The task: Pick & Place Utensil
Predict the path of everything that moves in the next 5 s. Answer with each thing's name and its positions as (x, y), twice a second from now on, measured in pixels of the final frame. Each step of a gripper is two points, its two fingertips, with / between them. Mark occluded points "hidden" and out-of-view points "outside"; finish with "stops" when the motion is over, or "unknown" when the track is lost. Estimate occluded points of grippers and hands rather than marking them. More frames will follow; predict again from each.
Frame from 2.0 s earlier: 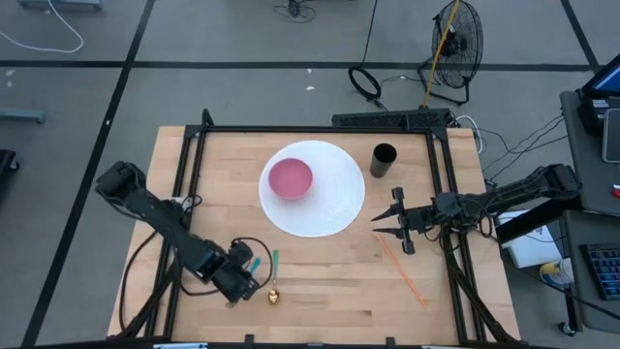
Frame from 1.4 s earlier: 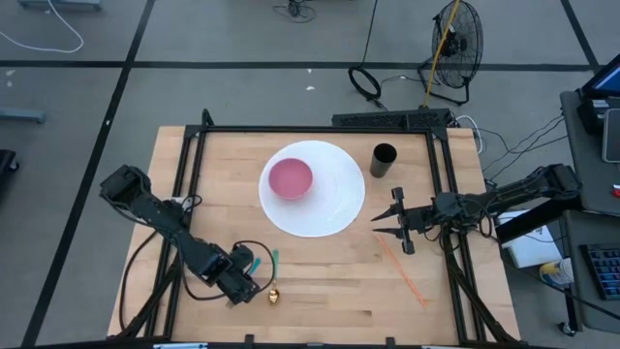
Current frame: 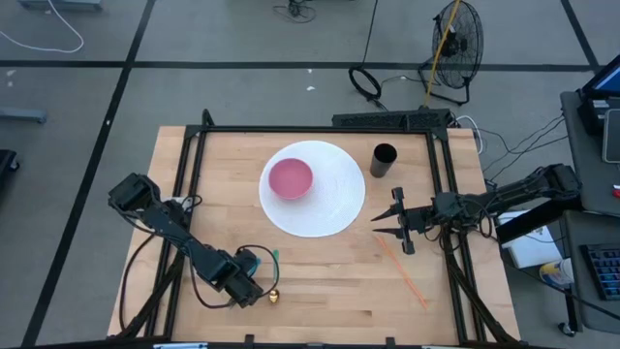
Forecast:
fork with teal handle: (244, 282) (244, 282) (243, 281) (243, 280) (245, 274) (250, 265) (255, 255) (265, 222) (287, 201) (304, 178) (293, 163)
robot's left gripper: (239, 280)/(247, 287) (238, 283)/(241, 287) (235, 282)/(237, 283) (237, 277)/(237, 277) (243, 270)/(243, 270) (247, 265)/(247, 265) (256, 253)/(256, 253) (266, 216)/(266, 217) (290, 200)/(291, 200) (305, 178)/(305, 178) (293, 160)/(293, 160)

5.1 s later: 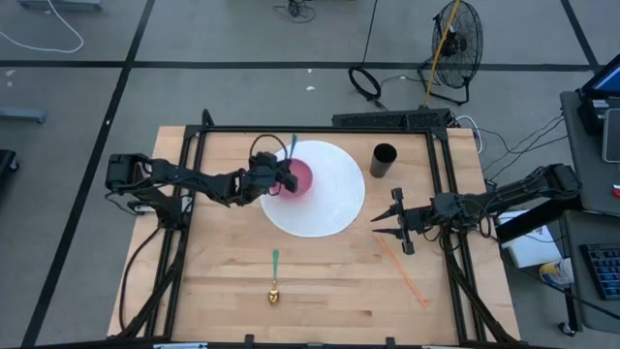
robot's left gripper: (290, 160)/(291, 160) (288, 159)/(288, 159) (289, 160)/(290, 160) (288, 160)/(290, 160) (288, 159)/(290, 159) (288, 159)/(289, 159) (296, 164)/(297, 164) (288, 191)/(289, 192) (280, 231)/(280, 232) (271, 255)/(271, 255) (276, 272)/(276, 273)

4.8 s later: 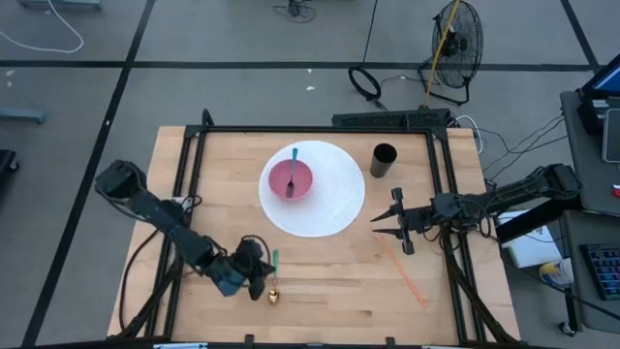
robot's left gripper: (276, 269)/(276, 270) (279, 275)/(279, 275) (288, 302)/(288, 304) (283, 292)/(283, 294) (279, 270)/(284, 278) (273, 271)/(282, 280) (273, 275)/(279, 280) (274, 273)/(275, 274) (279, 267)/(280, 271) (274, 271)/(275, 272) (271, 274)/(272, 277)

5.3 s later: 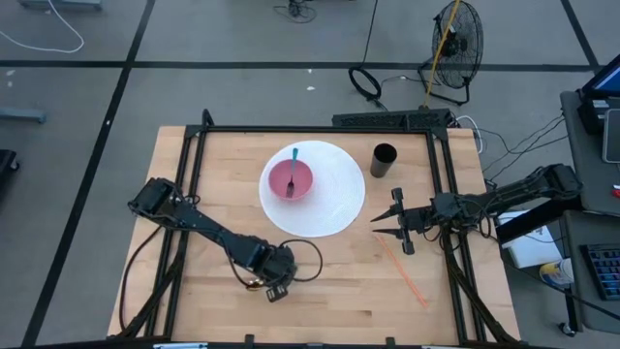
gold spoon with green handle: (271, 275) (272, 276) (274, 271) (276, 267) (277, 263) (277, 262) (277, 260) (277, 258) (282, 247) (283, 223) (288, 201)
robot's left gripper: (269, 279)/(270, 281) (275, 272)/(276, 273) (281, 259)/(281, 259) (281, 260)/(281, 260) (275, 259)/(279, 266) (270, 260)/(274, 267) (270, 262)/(271, 263) (273, 260)/(273, 260) (279, 251)/(279, 251) (286, 225)/(286, 225) (286, 197)/(286, 197)

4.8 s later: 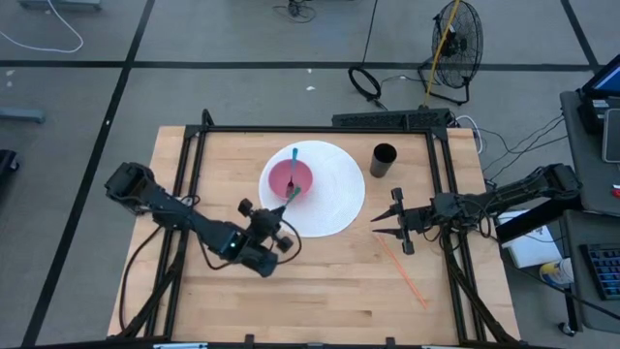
gold spoon with green handle: (283, 207) (296, 191) (302, 172) (297, 167) (292, 163) (288, 162) (288, 164) (287, 166) (287, 169) stops
robot's left gripper: (285, 207)/(285, 207) (297, 191)/(297, 191) (302, 172)/(302, 172) (287, 157)/(287, 157) (290, 158)/(290, 158) (290, 162)/(290, 162) (289, 166)/(290, 166) (289, 166)/(290, 166) (289, 166)/(290, 166) (287, 166)/(291, 167) (293, 164)/(297, 167)

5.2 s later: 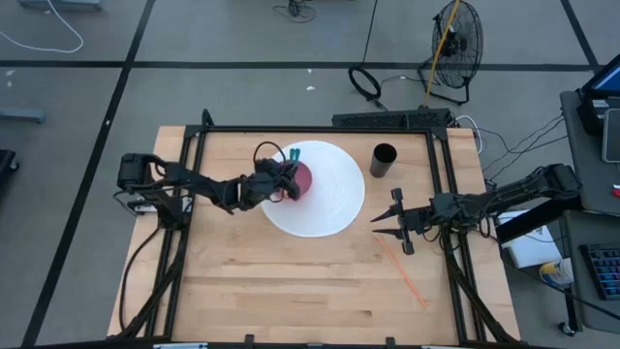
robot's left gripper: (294, 164)/(298, 167) (287, 161)/(290, 165) (256, 180)/(258, 186) (257, 195)/(257, 201) (257, 194)/(257, 201) (256, 192)/(257, 199) (254, 187)/(255, 194) (253, 181)/(255, 187) stops
robot's right gripper: (373, 230)/(371, 222) (372, 228)/(371, 220) (371, 218)/(371, 209) (364, 192)/(366, 184) (374, 165)/(378, 158) (389, 142)/(394, 140) (387, 147)/(392, 144) (389, 144)/(396, 139) (390, 149)/(396, 144) stops

